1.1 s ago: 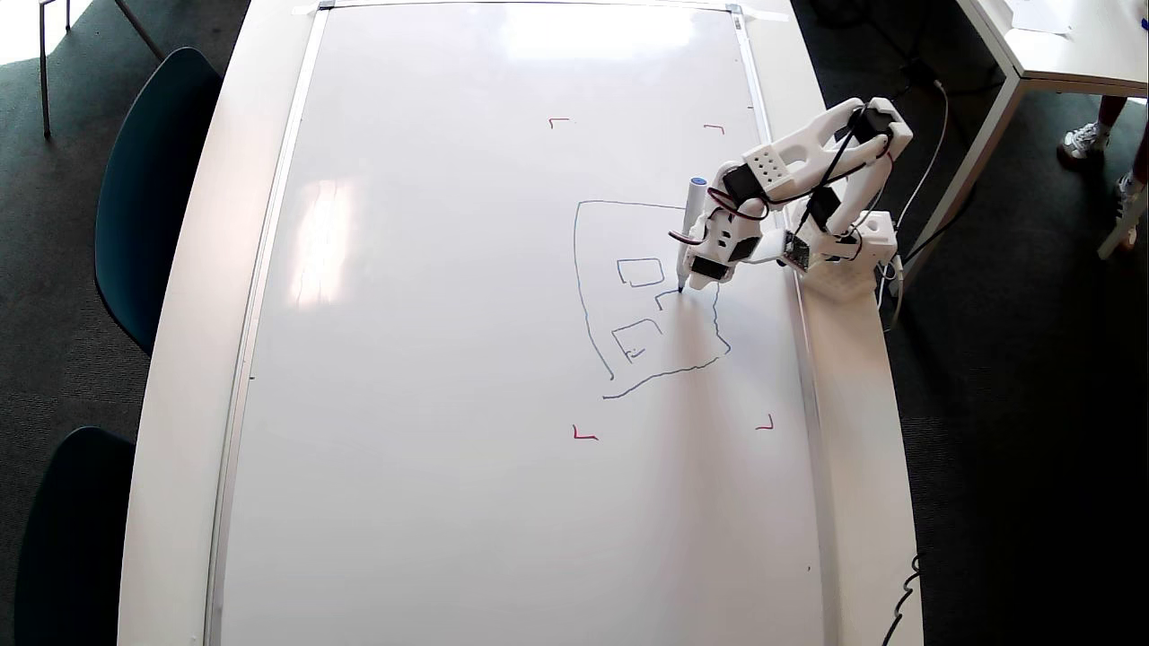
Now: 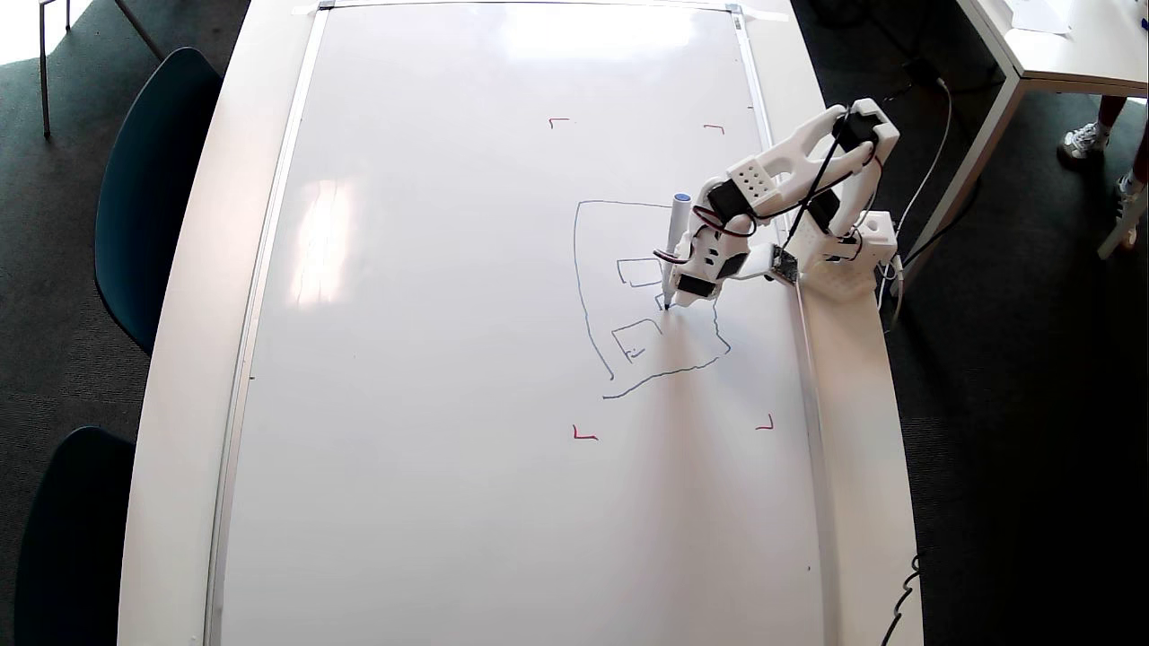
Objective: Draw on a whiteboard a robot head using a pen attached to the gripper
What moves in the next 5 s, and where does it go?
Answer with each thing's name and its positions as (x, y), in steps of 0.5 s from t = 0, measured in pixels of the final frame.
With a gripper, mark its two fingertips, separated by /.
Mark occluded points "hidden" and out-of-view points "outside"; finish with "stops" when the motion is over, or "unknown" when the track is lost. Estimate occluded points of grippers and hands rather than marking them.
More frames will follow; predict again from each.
blue marker pen: (673, 251) (648, 241) (614, 226) (600, 231) (585, 237) (571, 242) (561, 245) (556, 247) (555, 238) (559, 242) (563, 245)
white robot gripper: (670, 294)/(679, 303) (642, 284)/(651, 294) (605, 269)/(614, 282) (589, 275)/(598, 287) (573, 280)/(582, 291) (557, 285)/(566, 296) (546, 287)/(555, 300) (541, 289)/(549, 301) (539, 280)/(546, 292) (544, 283)/(552, 295) (548, 286)/(557, 297)

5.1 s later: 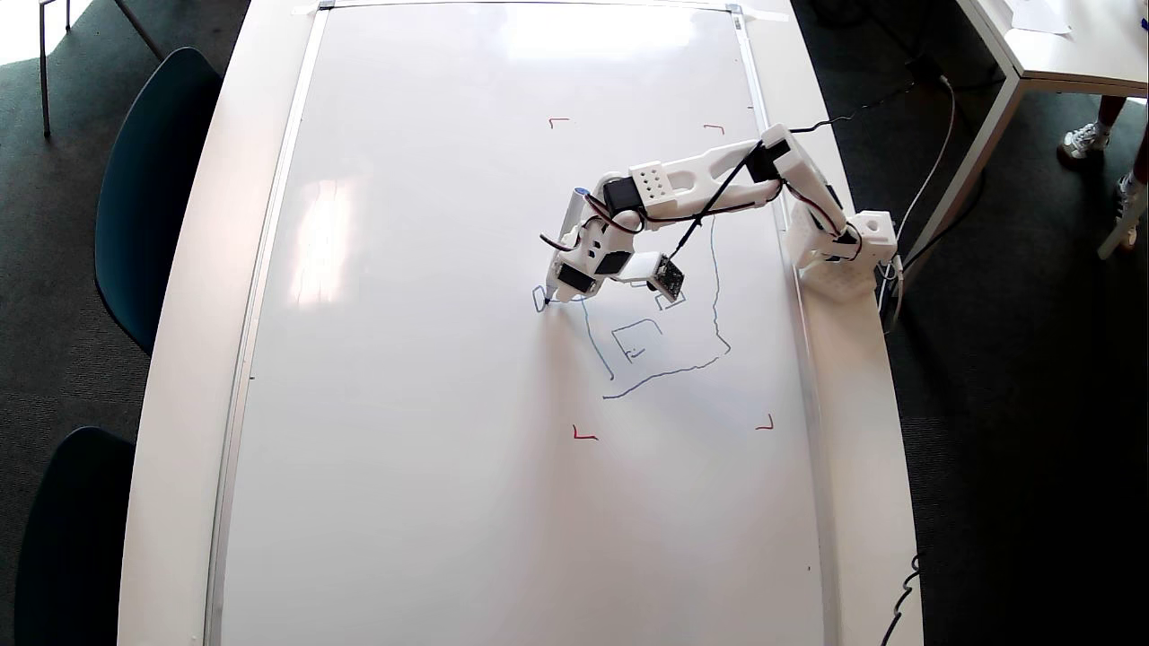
blue marker pen: (564, 246) (623, 204) (682, 162) (720, 126) (744, 94) (780, 66) (846, 69) (874, 78) stops
white robot gripper: (549, 287)/(558, 298) (604, 240)/(610, 250) (659, 193)/(662, 202) (693, 145)/(693, 153) (714, 97)/(711, 103) (775, 42)/(779, 44) (878, 45)/(885, 51) (924, 62)/(929, 71) stops

